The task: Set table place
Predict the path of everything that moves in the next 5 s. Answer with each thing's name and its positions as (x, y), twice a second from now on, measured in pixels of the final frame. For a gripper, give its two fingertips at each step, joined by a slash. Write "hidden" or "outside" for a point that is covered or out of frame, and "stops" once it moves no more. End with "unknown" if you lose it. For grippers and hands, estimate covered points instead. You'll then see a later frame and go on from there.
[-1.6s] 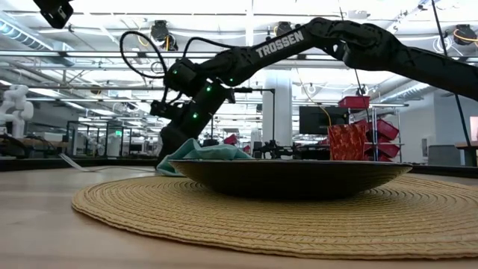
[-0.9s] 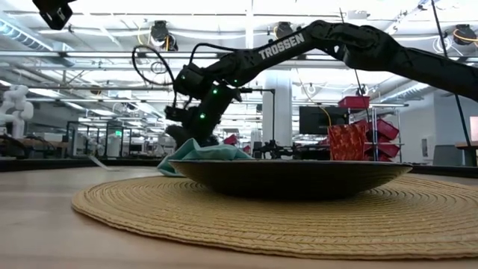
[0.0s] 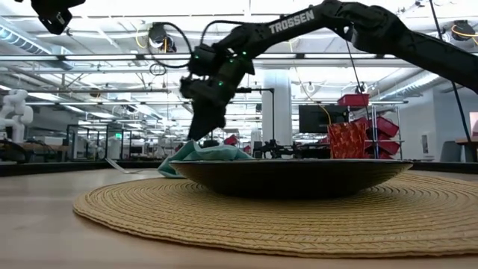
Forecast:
silver fork: (137, 170) (136, 170) (134, 170) (134, 170) (134, 170) (134, 170) (134, 170) (141, 169) (153, 167) (170, 167) hidden
robot's left gripper: outside (91, 1)/outside (94, 3)/outside (94, 18)/outside (86, 87)/(89, 81) (80, 131)/(92, 122) (93, 155)/(107, 146) (105, 159)/(119, 151) (129, 158)/(133, 156) (150, 158)/(150, 158) (196, 153)/(196, 153)
robot's right gripper: (190, 138)/(192, 140) (182, 151)/(185, 153) (182, 169)/(186, 168) (186, 157)/(186, 158) (185, 56)/(185, 68) (224, 11)/(220, 24) (249, 14)/(241, 27) (264, 29)/(251, 42) (291, 104)/(272, 109) (279, 121)/(262, 124) (269, 118)/(256, 122)

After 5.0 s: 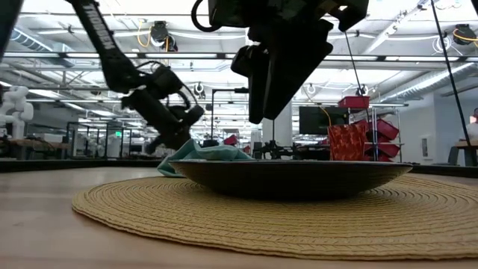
teal cloth napkin: (207, 158) (207, 158) (207, 158) (207, 158) (208, 158) (209, 158) (211, 157) (219, 152) (194, 129) (160, 108) (119, 90)
robot's left gripper: (196, 153)/(196, 153) (219, 148)/(219, 148) (214, 155)/(221, 150) (198, 158)/(209, 150) (201, 165)/(212, 156) (225, 163)/(234, 150) (231, 157)/(234, 152) (233, 134)/(233, 134) (210, 92)/(210, 92) (191, 49)/(191, 49) (146, 26)/(146, 26)
robot's right gripper: (269, 118)/(256, 122) (262, 115)/(251, 120) (263, 113)/(252, 119) (278, 114)/(263, 120) (283, 110)/(266, 117) (285, 111)/(268, 117) (283, 110)/(266, 117) (282, 110)/(266, 117) (270, 116)/(258, 117) (266, 117)/(256, 116) (268, 119)/(259, 117)

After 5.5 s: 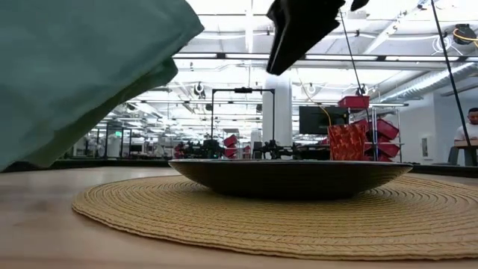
teal cloth napkin: (78, 71) (71, 58) (69, 120) (66, 146) (64, 158) stops
robot's left gripper: outside outside (89, 44)/(89, 44) (90, 120)/(90, 120) (89, 107)/(100, 99) (61, 82)/(68, 61) (52, 88)/(62, 82) (33, 99)/(44, 98) (42, 96)/(53, 94) (48, 95)/(58, 93) (59, 90)/(69, 86)
robot's right gripper: (274, 75)/(269, 75) (297, 83)/(294, 83) (294, 76)/(291, 77) (299, 66)/(295, 68) (291, 58)/(287, 61) (257, 82)/(256, 84) (231, 76)/(229, 84) (203, 131)/(204, 136) (163, 124)/(163, 131) (127, 94)/(126, 103) (75, 12)/(71, 38)

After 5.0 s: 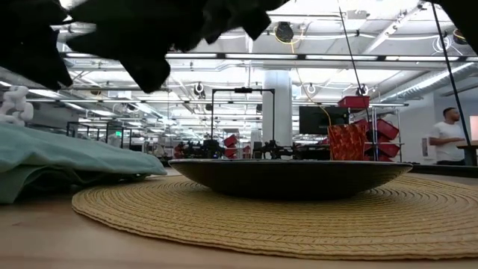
teal cloth napkin: (63, 160) (63, 160) (63, 160) (63, 160) (61, 162) (61, 160) (62, 163) (61, 166) (60, 160) (61, 150) (68, 156)
robot's left gripper: (58, 91)/(68, 87) (67, 86)/(76, 82) (71, 89)/(77, 83) (72, 90)/(78, 84) (75, 88)/(80, 83) (79, 85)/(84, 80) stops
robot's right gripper: (79, 21)/(76, 45) outside (27, 9)/(34, 45) (132, 130)/(137, 136) (150, 168)/(153, 175) (119, 126)/(121, 137) (120, 132)/(123, 142) (114, 161)/(117, 170) (104, 130)/(104, 130) (103, 99)/(103, 99) (116, 116)/(116, 116)

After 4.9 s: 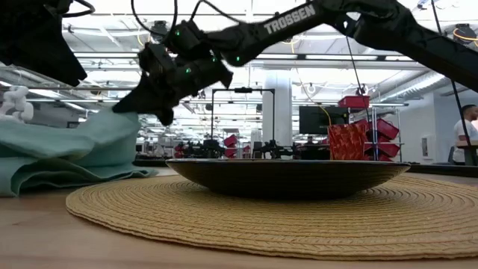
teal cloth napkin: (69, 155) (63, 162) (62, 163) (62, 163) (62, 163) (62, 163) (62, 165) (60, 165) (56, 163) (50, 156) (58, 134)
black plate: (288, 177) (288, 177) (288, 177) (285, 171) (280, 155) (275, 140) (294, 171) (297, 177) stops
robot's left gripper: (78, 86)/(83, 80) (72, 90)/(77, 84) (22, 98)/(20, 86) outside outside outside (4, 133)/outside outside (25, 144)/(16, 163) (38, 138)/(38, 139) (88, 90)/(88, 90)
robot's right gripper: (116, 109)/(116, 109) (124, 120)/(127, 128) (146, 107)/(144, 121) (163, 109)/(159, 124) (171, 101)/(163, 120) (165, 155)/(154, 177) (155, 129)/(141, 153) (140, 0)/(121, 30) outside/(116, 17) outside/(114, 24) outside/(105, 9)

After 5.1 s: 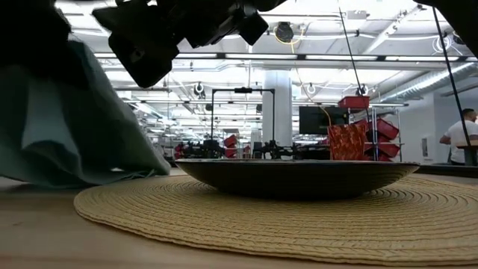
teal cloth napkin: (60, 129) (58, 129) (57, 137) (59, 139) (55, 151) (51, 153) (48, 155) (45, 152) (43, 142) (43, 152) (48, 161)
robot's left gripper: (92, 89)/(92, 89) (90, 86)/(90, 86) (63, 102)/(63, 102) (63, 125)/(63, 125) (35, 143)/(35, 143) (20, 110)/(21, 110) outside outside (16, 82)/(20, 81) outside outside
robot's right gripper: outside/(104, 14) outside/(101, 21) outside/(100, 18) outside/(98, 13) (125, 4)/(103, 38) (127, 8)/(105, 41) (131, 11)/(109, 45) (145, 64)/(129, 82) (145, 95)/(144, 110) (146, 104)/(145, 117) (142, 101)/(141, 113)

